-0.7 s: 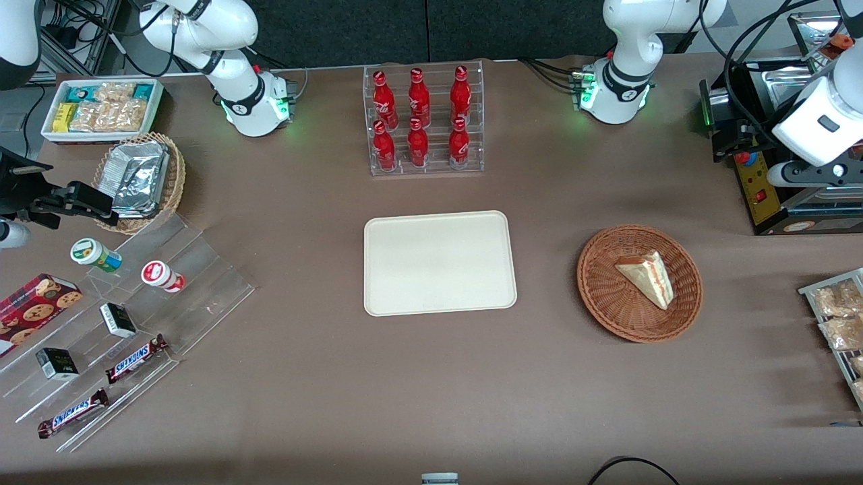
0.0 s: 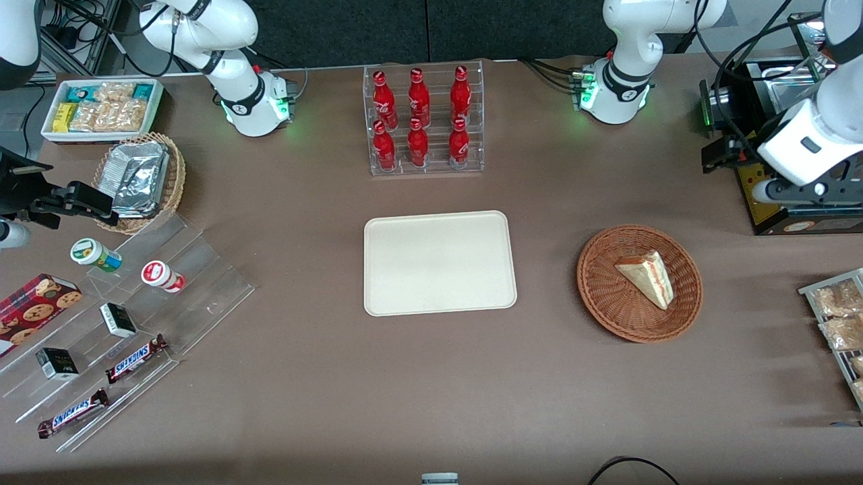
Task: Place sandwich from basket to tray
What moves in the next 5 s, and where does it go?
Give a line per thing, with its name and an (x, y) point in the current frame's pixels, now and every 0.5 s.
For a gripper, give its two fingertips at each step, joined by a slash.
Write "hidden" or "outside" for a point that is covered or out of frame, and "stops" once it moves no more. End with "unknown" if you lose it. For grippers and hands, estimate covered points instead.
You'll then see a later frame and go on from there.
triangular sandwich: (649, 278) (649, 278) (649, 278) (649, 278) (649, 278) (649, 278) (651, 277) (658, 273) (663, 269) (619, 262) (546, 258)
gripper: (707, 169)/(763, 169) (685, 221)/(732, 215) (660, 253)/(695, 236) (650, 267)/(681, 248) (644, 276)/(674, 256) (639, 279)/(668, 259) (640, 275)/(657, 263) (645, 271)/(651, 266) (660, 257)/(665, 254) (617, 239)/(623, 237) (535, 230)/(541, 228)

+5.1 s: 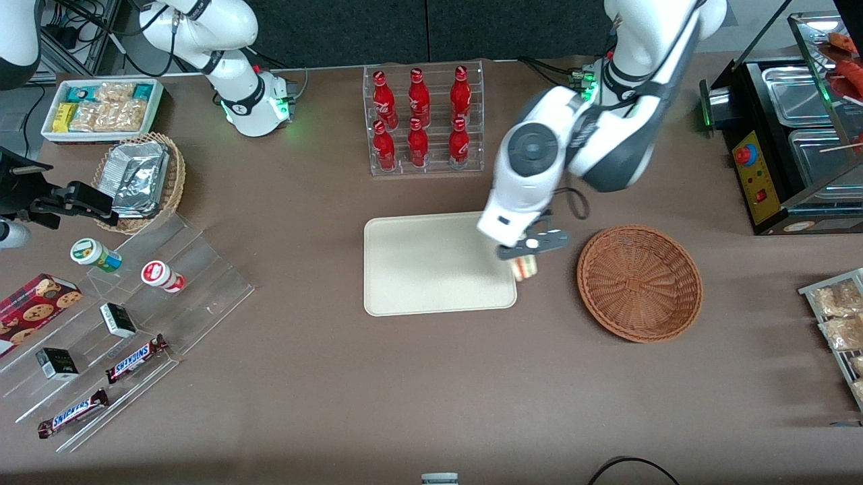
triangular sandwich: (522, 257) (464, 256) (442, 256) stops
gripper: (512, 230)/(518, 229) (457, 234)/(462, 233) (434, 239)/(440, 239) (432, 243)/(437, 243) (434, 244)/(439, 244) (426, 243)/(450, 242) (437, 231)/(477, 227) (511, 210)/(557, 201) (616, 182)/(668, 179) (691, 164)/(746, 164) (710, 162)/(766, 162)

